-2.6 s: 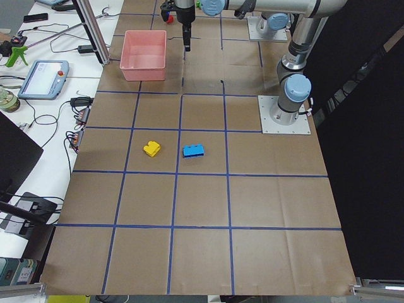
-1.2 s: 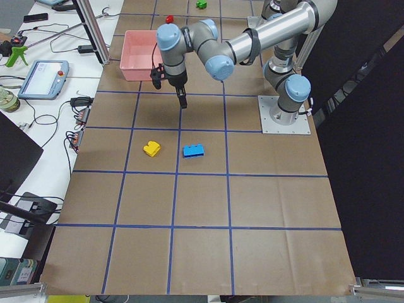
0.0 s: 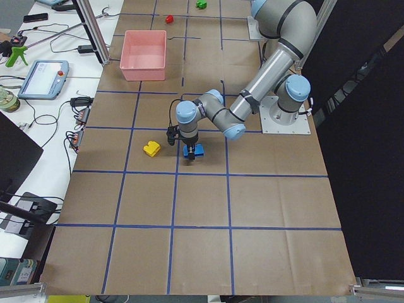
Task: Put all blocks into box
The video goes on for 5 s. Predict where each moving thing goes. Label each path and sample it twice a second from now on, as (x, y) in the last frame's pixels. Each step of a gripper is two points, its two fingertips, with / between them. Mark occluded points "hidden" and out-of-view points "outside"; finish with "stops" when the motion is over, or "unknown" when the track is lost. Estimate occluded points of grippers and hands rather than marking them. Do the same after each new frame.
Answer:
blue block: (193, 151) (193, 155) (188, 148) (179, 135) (161, 96) (143, 54) hidden hidden hidden hidden hidden
robot's left gripper: (193, 158)/(192, 142) (194, 160)/(194, 149) (193, 155)/(192, 152) (182, 138)/(182, 136) (154, 91)/(155, 89) (142, 55)/(143, 53) (144, 53)/(145, 50) (143, 59)/(147, 48) (151, 101)/(155, 88) (152, 136)/(152, 122) (151, 147)/(142, 134)
robot's right gripper: outside outside outside outside outside outside outside (203, 5)/(195, 1) stops

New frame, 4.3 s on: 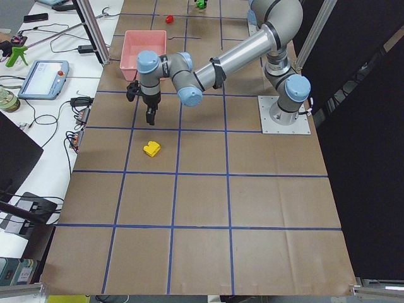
yellow block: (151, 148) (151, 149) (151, 149) (150, 148) (148, 142) (146, 137) (142, 113) (139, 78) (144, 61) (148, 57) (150, 63)
green block: (201, 4) hidden hidden hidden hidden (157, 32) (156, 42) (155, 57) stops
robot's left gripper: (153, 122)/(156, 108) (152, 144)/(147, 129) (153, 149)/(142, 137) (158, 152)/(147, 141) (159, 154)/(150, 145) (156, 151)/(149, 143) (145, 113)/(142, 104) (143, 74)/(144, 65) (150, 59)/(152, 51) (148, 59)/(151, 48) (156, 58)/(158, 46)
robot's right gripper: (205, 7)/(196, 3) (205, 6)/(198, 3) (201, 0)/outside outside (174, 1)/outside (161, 24)/(160, 18) (156, 45)/(156, 38) (148, 42)/(148, 33) (148, 24)/(148, 16) (156, 10)/(152, 3) (169, 15)/(162, 10)

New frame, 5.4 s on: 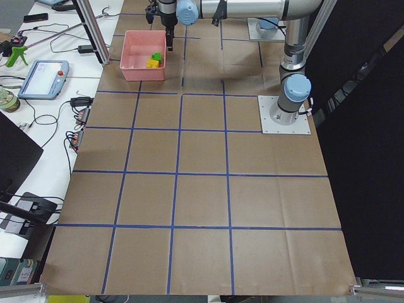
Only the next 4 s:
red block: hidden (169, 20) (163, 17) (154, 13) (149, 22) (146, 39) (142, 56) (141, 58) (141, 59)
robot's left gripper: (173, 50)/(174, 37) (188, 47)/(187, 34) (192, 47)/(191, 34) stops
robot's right gripper: (175, 21)/(167, 17) (173, 23)/(167, 19) (169, 18)/(166, 16) (159, 12)/(156, 9) (152, 28)/(151, 24) (153, 48)/(152, 44) (151, 45)/(149, 37) (156, 21)/(156, 12) outside

